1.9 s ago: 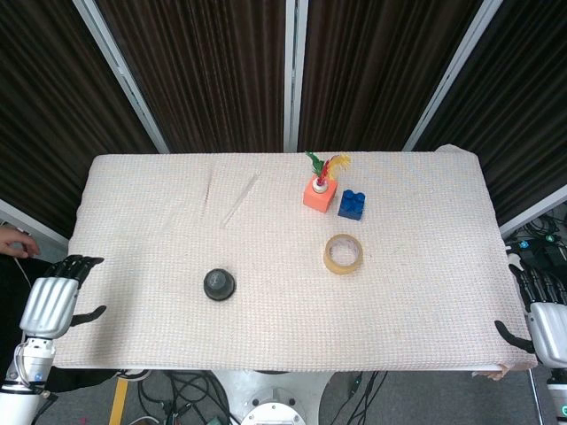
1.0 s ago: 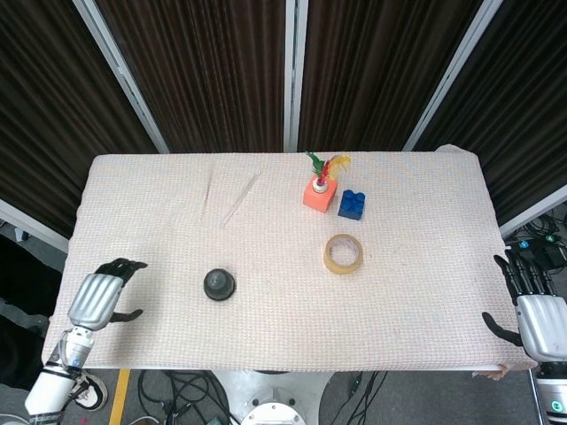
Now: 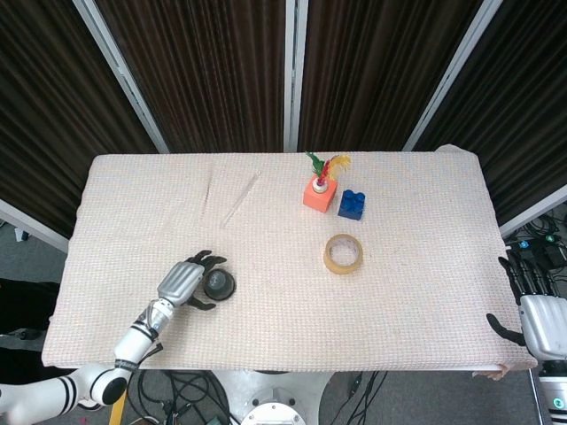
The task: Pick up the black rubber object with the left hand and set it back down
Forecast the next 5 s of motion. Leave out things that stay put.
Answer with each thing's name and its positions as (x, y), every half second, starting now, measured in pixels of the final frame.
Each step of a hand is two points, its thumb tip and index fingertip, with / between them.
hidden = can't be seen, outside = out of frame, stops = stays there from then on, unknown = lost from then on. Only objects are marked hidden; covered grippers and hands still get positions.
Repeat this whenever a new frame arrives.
black dice cup cover: (219, 283) (219, 283) (219, 283) (219, 283) (219, 283) (221, 282) (222, 280) (221, 273) (227, 224) (224, 231) (218, 252)
black round dice cup base: (220, 285) (220, 285) (220, 285) (220, 285) (220, 285) (222, 284) (223, 282) (222, 275) (229, 227) (226, 235) (219, 255)
left robot hand: (215, 305)/(226, 259) (221, 307)/(233, 262) (220, 304)/(232, 259) (220, 304)/(231, 259) (221, 304)/(232, 259) (223, 302)/(233, 265) (225, 299)/(233, 267) (223, 293)/(233, 259) (229, 246)/(240, 208) (226, 253)/(236, 218) (219, 273)/(229, 238)
right robot hand: (488, 314)/(500, 258) (490, 314)/(501, 258) (492, 314)/(504, 258) (493, 314)/(505, 258) (493, 314)/(506, 258) (493, 314)/(507, 258) (494, 314)/(508, 259) (495, 314)/(509, 258) (496, 313)/(511, 257) (499, 313)/(516, 255) (500, 313)/(516, 255)

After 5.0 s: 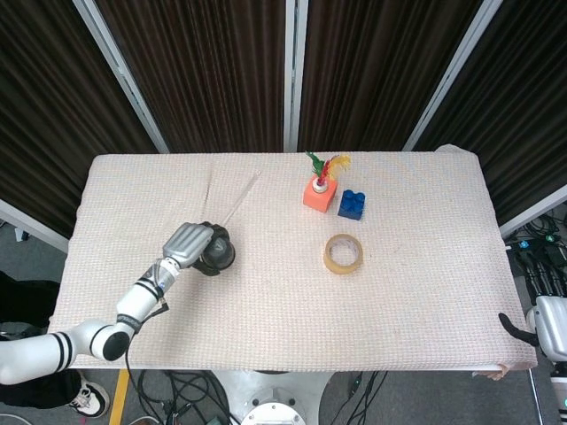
black dice cup cover: (218, 252) (245, 260) (226, 233) (251, 249) (243, 243) (220, 226) (220, 235) (208, 224) (229, 243) (243, 258) (216, 222)
black round dice cup base: (219, 255) (246, 263) (227, 237) (252, 252) (243, 246) (221, 228) (220, 237) (209, 227) (230, 247) (244, 262) (217, 226)
left robot hand: (219, 273)/(229, 238) (244, 281)/(257, 246) (226, 254)/(235, 219) (249, 270)/(263, 234) (241, 264)/(255, 229) (220, 246)/(229, 212) (218, 255)/(231, 219) (208, 246)/(217, 209) (229, 266)/(240, 230) (242, 280)/(256, 244) (216, 245)/(226, 208)

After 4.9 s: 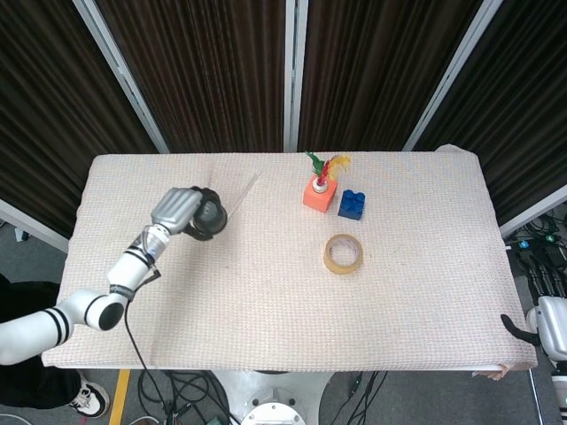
black dice cup cover: (210, 215) (238, 252) (228, 249) (226, 247) (229, 259) (224, 262) (221, 265) (219, 266) (217, 267) (215, 267) (212, 261)
black round dice cup base: (211, 219) (239, 255) (229, 252) (227, 251) (229, 262) (224, 264) (221, 267) stops
left robot hand: (212, 237)/(220, 201) (235, 274)/(251, 237) (225, 271)/(240, 234) (225, 270)/(238, 233) (228, 280)/(240, 244) (223, 282)/(235, 246) (221, 284)/(231, 249) (218, 283)/(234, 247) (214, 282)/(234, 247) (211, 280)/(229, 253) (208, 274)/(226, 246)

